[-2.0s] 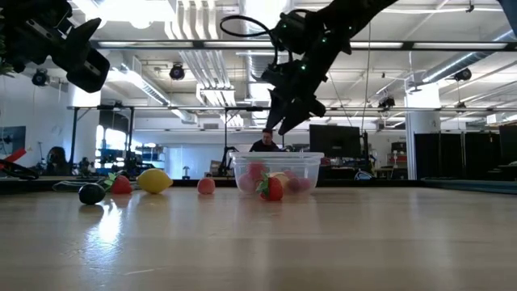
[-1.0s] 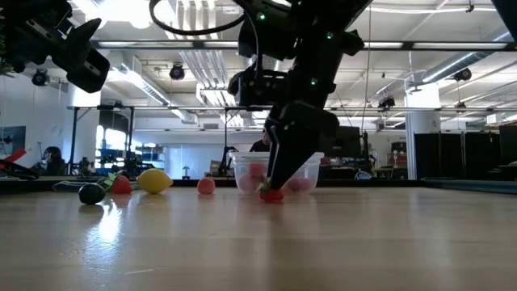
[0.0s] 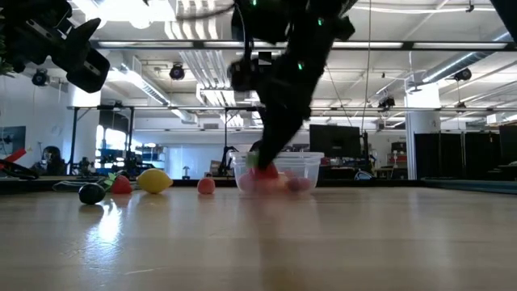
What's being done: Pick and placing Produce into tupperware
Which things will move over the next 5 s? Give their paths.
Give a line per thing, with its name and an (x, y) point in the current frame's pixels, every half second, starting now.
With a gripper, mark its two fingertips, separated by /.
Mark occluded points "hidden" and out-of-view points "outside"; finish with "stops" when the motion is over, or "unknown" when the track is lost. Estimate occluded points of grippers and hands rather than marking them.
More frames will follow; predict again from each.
red strawberry with green leaves: (264, 170) (275, 112) (276, 133) (277, 155) (278, 173) stops
robot's left gripper: (97, 24)/outside (97, 24)/(73, 0) (97, 24)/outside (97, 23)/outside (98, 17)/outside (97, 10)/outside outside (127, 14)/outside (127, 4)/outside outside outside
robot's right gripper: (263, 165)/(265, 164) (268, 109)/(275, 111) (266, 110)/(275, 113) (259, 103)/(267, 109) (258, 86)/(265, 101) (253, 65)/(259, 90) (260, 47)/(263, 78) outside/(221, 15) outside outside outside

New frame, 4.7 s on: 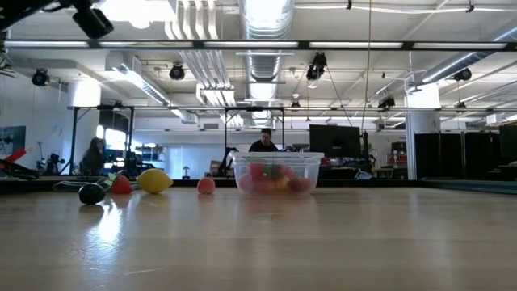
robot's right gripper: outside outside outside outside outside outside/(416, 26) (441, 3)/(415, 31) stops

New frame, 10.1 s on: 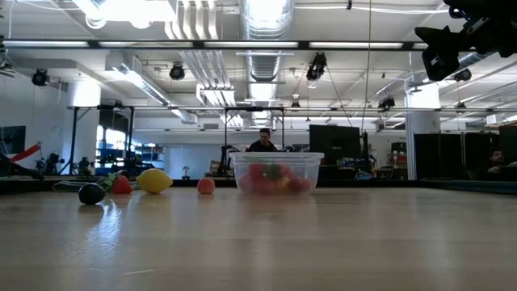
small dark avocado: (91, 194) (91, 194) (91, 194) (91, 194) (91, 194) (91, 194) (91, 194) (90, 194) (88, 194) (141, 165) (222, 122)
robot's left gripper: outside (248, 40)/(244, 32) (271, 109)/(273, 108) (254, 131)/(261, 127) (177, 126)/(180, 122) (91, 125)/(108, 121) (93, 170)/(113, 166) (89, 186)/(105, 187) (85, 190)/(95, 191) (113, 178)/(120, 177) (245, 121)/(253, 118)

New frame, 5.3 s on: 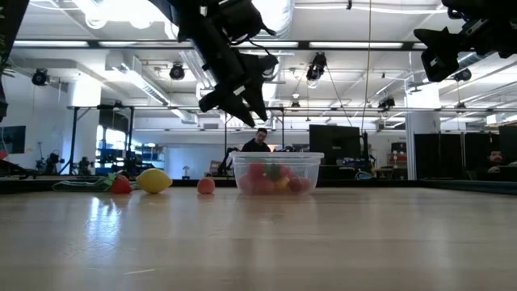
robot's left gripper: (257, 121)/(266, 115) (204, 146)/(211, 143) (216, 161)/(215, 162) (215, 167)/(214, 168) (207, 176)/(205, 178) (224, 145)/(230, 145) (221, 146)/(230, 146) (221, 138)/(229, 137) (212, 140)/(221, 142) (217, 146)/(226, 147) (231, 133)/(244, 128)

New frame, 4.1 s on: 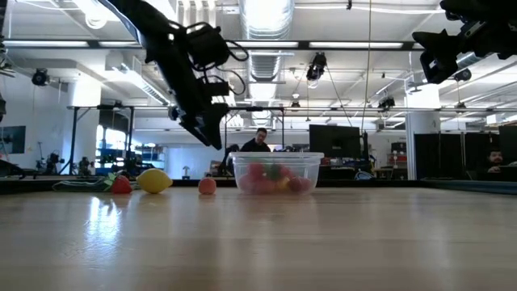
red strawberry with green leaves: (278, 173) (278, 173) (278, 173) (278, 173) (278, 173) (278, 173) (278, 173) (278, 173) (278, 173) (294, 173) (298, 173)
small pink fruit: (207, 186) (207, 186) (207, 186) (207, 186) (207, 186) (207, 186) (208, 186) (208, 186) (216, 173) (253, 126) hidden
clear plastic tupperware: (276, 173) (276, 173) (276, 173) (276, 173) (276, 173) (276, 173) (276, 173) (276, 173) (276, 173) (288, 174) (291, 174)
robot's left gripper: (213, 143)/(222, 145) (221, 140)/(230, 140) (231, 133)/(245, 128) (219, 145)/(225, 142) (212, 164)/(209, 161) (206, 177)/(203, 175) (219, 179)/(217, 179) (213, 186)/(211, 187) (217, 184)/(216, 184) (258, 103)/(259, 102) (279, 122)/(283, 120)

